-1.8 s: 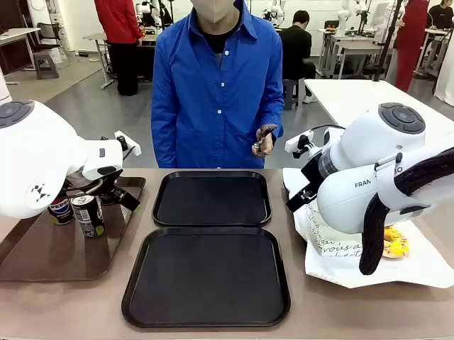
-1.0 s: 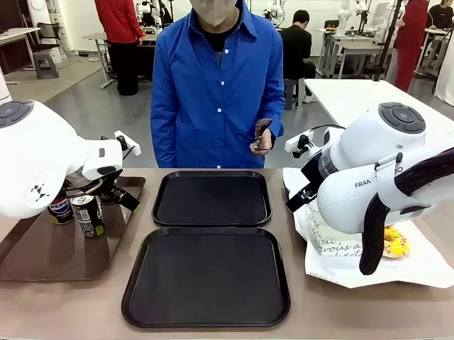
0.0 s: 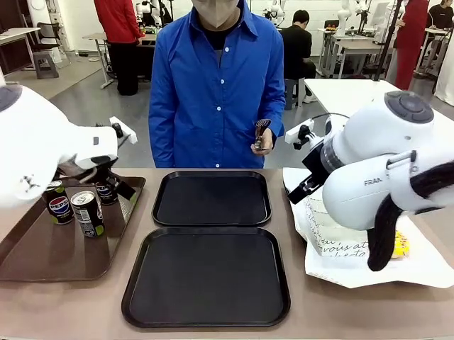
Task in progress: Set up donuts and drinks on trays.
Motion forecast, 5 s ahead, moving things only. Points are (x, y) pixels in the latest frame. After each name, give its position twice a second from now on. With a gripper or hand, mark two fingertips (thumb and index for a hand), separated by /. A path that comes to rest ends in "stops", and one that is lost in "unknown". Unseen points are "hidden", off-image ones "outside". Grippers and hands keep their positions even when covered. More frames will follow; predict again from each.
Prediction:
chocolate-glazed donut: hidden hidden (358, 191) (358, 191) (358, 191) (358, 191) (358, 191) (359, 189) (361, 181) (363, 172) (355, 152)
metal tongs: (261, 135) (261, 136) (261, 137) (261, 138) (260, 138) (279, 142) (310, 148) (338, 153) (351, 154) (364, 156) (355, 146)
hand on the left: outside outside outside outside outside outside outside outside outside (226, 151)/(226, 158) (287, 175)/(286, 182)
hand on the right: (259, 135)/(257, 147) (259, 138)/(259, 148) (259, 140)/(260, 150) (259, 141)/(261, 151) (259, 141)/(260, 151) (276, 142)/(280, 151) (303, 143)/(313, 152) (329, 144)/(343, 153) (344, 147)/(358, 154) (359, 150)/(372, 154) (349, 142)/(361, 144)
robot's left gripper: (132, 197)/(109, 180) (105, 203)/(83, 181) (97, 206)/(75, 183) (81, 167)/(68, 169) (26, 129)/(37, 161) outside outside outside outside outside outside
robot's right gripper: (316, 182)/(292, 199) (357, 183)/(331, 206) (363, 185)/(337, 209) (383, 193)/(361, 193) (425, 207)/(424, 185) outside outside stops

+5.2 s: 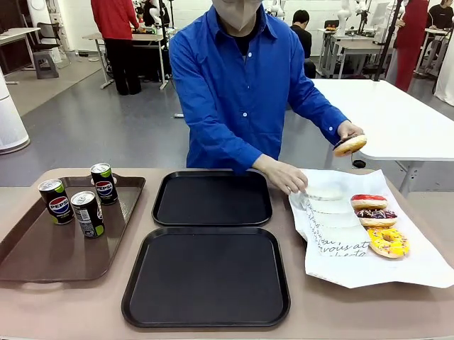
chocolate-glazed donut: (350, 145) (273, 132) (220, 150) (215, 166) (246, 266) (250, 284) stops
white paper box with script: (323, 195) (233, 166) (219, 164) (220, 178) (248, 275) (251, 291) stops
metal tongs: (349, 142) (292, 135) (257, 142) (269, 122) (277, 129) (276, 129) (254, 129) (242, 129) (262, 133) (300, 140) (338, 147)
hand on the left: (306, 181)/(305, 191) (219, 154)/(223, 165) (203, 152)/(206, 165) (198, 165)/(204, 181) (226, 253)/(227, 275) (215, 224)/(218, 237) (171, 185)/(169, 193) outside outside outside outside
hand on the right: (343, 138)/(354, 140) (299, 129)/(302, 140) (267, 135)/(264, 145) (275, 131)/(272, 144) (271, 133)/(273, 144) (270, 133)/(272, 144) (252, 134)/(253, 145) (241, 134)/(242, 145) (263, 135)/(266, 146) (303, 137)/(309, 148) (342, 138)/(352, 150)
robot's left gripper: outside (55, 157)/(15, 164) (72, 204)/(29, 201) (73, 203)/(31, 201) (74, 202)/(31, 200) (101, 195)/(62, 196) (102, 196)/(64, 196) (104, 201)/(70, 198) (101, 206)/(69, 202) (96, 211)/(73, 209) (90, 212)/(77, 211)

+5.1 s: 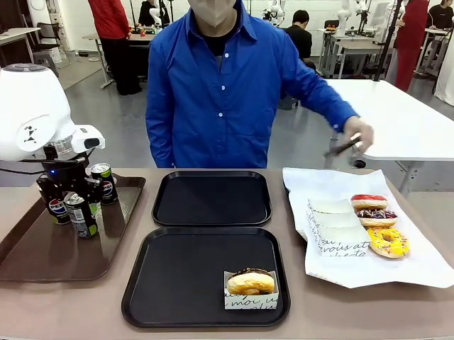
Pepsi can: (81, 215) (52, 208) (34, 208) (56, 215) (108, 228) (160, 242) (176, 245) (183, 244) (105, 254) (69, 255) (145, 246)
red-glazed donut: (369, 203) (369, 203) (368, 199) (363, 180) (336, 159) (308, 137) (275, 158) (241, 191) (248, 240) stops
white paper box with script: (331, 212) (331, 212) (331, 212) (326, 209) (303, 195) (279, 181) (260, 189) (241, 204) (249, 249) stops
metal tongs: (345, 148) (397, 159) (396, 168) (386, 157) (357, 147) (328, 137) (311, 130) (297, 124) (316, 108) (306, 108) (285, 111)
hand on the left: outside (176, 168)/(174, 176) (179, 163)/(176, 171) (201, 147)/(199, 157) (228, 157)/(227, 169) (256, 166)/(256, 180) (244, 178)/(245, 192) (223, 190)/(225, 203) (230, 234)/(232, 250) (203, 172)/(204, 181) (169, 168)/(163, 176)
hand on the right: (350, 139)/(360, 150) (394, 150)/(406, 163) (394, 161)/(402, 173) (386, 145)/(397, 154) (360, 139)/(368, 149) (334, 132)/(339, 143) (317, 129)/(318, 141) (303, 127)/(299, 140) (314, 115)/(316, 124) (303, 117)/(305, 125) (281, 120)/(281, 127)
robot's left gripper: (92, 212)/(71, 209) (60, 201)/(32, 200) (50, 202)/(21, 201) (73, 211)/(46, 211) (135, 231)/(110, 226) (179, 243)/(156, 235) (200, 247)/(179, 237) (196, 245)/(177, 235) (124, 254)/(105, 240) (82, 254)/(63, 240) (161, 243)/(143, 234)

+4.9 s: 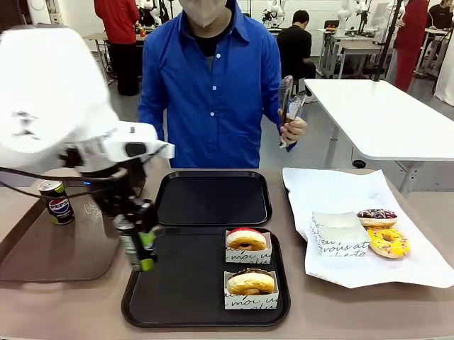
Pepsi can: (136, 243) (180, 258) stops
dark sprinkled donut: (377, 218) (377, 218) (377, 218) (377, 218) (377, 218) (377, 218) (368, 198) (359, 177) (345, 152) (334, 144) (299, 136)
white paper box with script: (336, 226) (336, 226) (336, 226) (336, 226) (336, 226) (336, 226) (336, 226) (336, 226) (336, 226) (334, 224) (275, 195)
metal tongs: (289, 111) (267, 110) (265, 112) (318, 137) (366, 160) (407, 183) (385, 172) (362, 161) (339, 150) (327, 146) (302, 141)
hand on the left: (169, 168)/(163, 176) outside outside outside outside outside outside (200, 144)/(199, 154) (253, 163)/(253, 173) (300, 194)/(299, 207) (258, 180)/(258, 194)
hand on the right: (284, 120)/(285, 127) (265, 119)/(264, 126) (262, 120)/(261, 128) (318, 135)/(328, 144) (367, 152)/(383, 164) (405, 172)/(421, 191) (380, 165)/(395, 176) (355, 159)/(370, 161) (330, 146)/(340, 150) (318, 142)/(325, 149) (303, 137)/(305, 149)
robot's left gripper: (146, 241)/(127, 232) (192, 257)/(173, 248) (194, 258)/(171, 244) (195, 255)/(164, 237) (186, 257)/(149, 239) (185, 258)/(148, 240) (186, 240)/(149, 226) (129, 126)/(91, 136) (71, 135)/(27, 143) (53, 140)/(9, 146) (54, 141)/(10, 146)

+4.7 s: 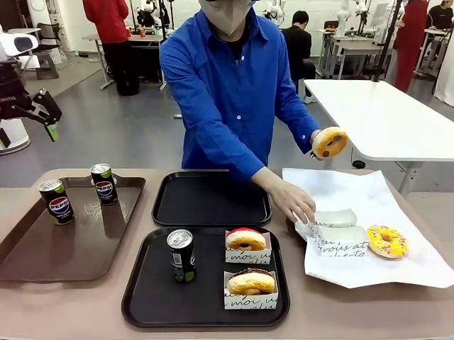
Pepsi can: (57, 202) (57, 202) (57, 202) (57, 202) (57, 202) (57, 202) (57, 202) (52, 198) (39, 187) (26, 176) (21, 170)
dark sprinkled donut: (330, 143) (278, 131) (241, 141) (206, 155) (236, 178) (238, 187) (240, 195) (242, 200) stops
white paper box with script: (333, 223) (235, 177) (212, 167) (207, 166) (236, 188) (239, 195) (242, 202) (243, 206) stops
white paper box with script: (343, 242) (343, 242) (343, 242) (343, 242) (343, 242) (343, 242) (343, 242) (343, 242) (343, 242) (343, 242) (324, 232)
metal tongs: (323, 145) (288, 139) (264, 141) (241, 144) (275, 133) (272, 131) (269, 129) (270, 128) (277, 131) (285, 133) (299, 142)
hand on the left: (314, 206)/(313, 220) (221, 162)/(221, 177) (198, 151)/(198, 165) (192, 148)/(194, 161) (217, 176)/(223, 187) (197, 173)/(200, 182) (177, 170)/(176, 177) (172, 165)/(170, 172) (192, 159)/(189, 166) (211, 152)/(208, 160) (218, 150)/(215, 159)
hand on the right: (315, 141)/(321, 149) (294, 135)/(295, 149) (272, 135)/(270, 149) (249, 137)/(246, 149) (270, 135)/(269, 145) (265, 134)/(264, 144) (259, 133)/(259, 143) (258, 133)/(259, 143) (264, 133)/(265, 144) (270, 134)/(272, 145) (282, 139)/(286, 150)
robot's left gripper: (54, 140)/(9, 146) (56, 149)/(14, 151) (61, 165)/(26, 164) (62, 176)/(27, 175) (67, 181)/(33, 181) (71, 189)/(37, 189) (72, 196)/(39, 195) (62, 199)/(53, 199) (61, 197)/(53, 197) (49, 174)/(25, 174) (28, 165)/(1, 165)

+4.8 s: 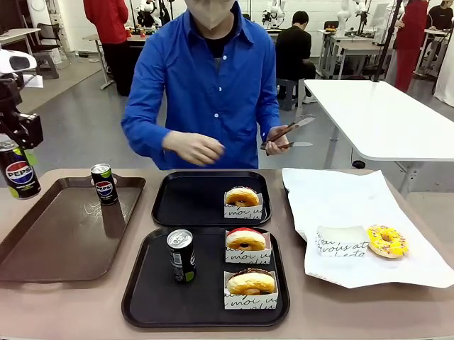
Pepsi can: (18, 170) (25, 170) (31, 169) (38, 169) (89, 178) (131, 189) (117, 196) (67, 199) (44, 200) (21, 201) (46, 185)
yellow sprinkled donut: (388, 242) (388, 242) (388, 242) (388, 242) (385, 238) (370, 219) (273, 157) (202, 135) (191, 141) (179, 147) (229, 159)
white paper box with script: (343, 242) (295, 218) (247, 194) (199, 171) (181, 164) (185, 166) (193, 168) (195, 167) (190, 161) (184, 155) (231, 167)
metal tongs: (289, 135) (313, 152) (336, 170) (360, 187) (375, 202) (365, 192) (293, 152) (249, 136) (260, 139) (272, 141) (280, 136)
hand on the left: (223, 148)/(219, 157) (210, 153)/(208, 163) (198, 157)/(196, 169) (185, 161)/(184, 175) (171, 153)/(168, 167) (174, 155)/(173, 169) (180, 156)/(181, 170) (181, 153)/(183, 168) (175, 146)/(178, 161) (170, 140)/(172, 154) (214, 158)/(220, 170)
hand on the right: (273, 135)/(276, 146) (295, 146)/(302, 156) (317, 158)/(328, 166) (339, 170)/(354, 176) (354, 185)/(371, 195) (346, 178)/(360, 187) (295, 148)/(301, 156) (258, 134)/(255, 145) (262, 136)/(260, 147) (266, 138)/(265, 149) (267, 133)/(266, 144)
robot's left gripper: (30, 164)/(3, 164) (31, 166)/(4, 166) (31, 166)/(4, 166) (53, 164)/(28, 162) (102, 175)/(82, 169) (144, 190)/(129, 182) (145, 197)/(132, 189) (24, 194)/(12, 185) (30, 200)/(19, 190) (31, 199)/(20, 189) (39, 193)/(28, 184)

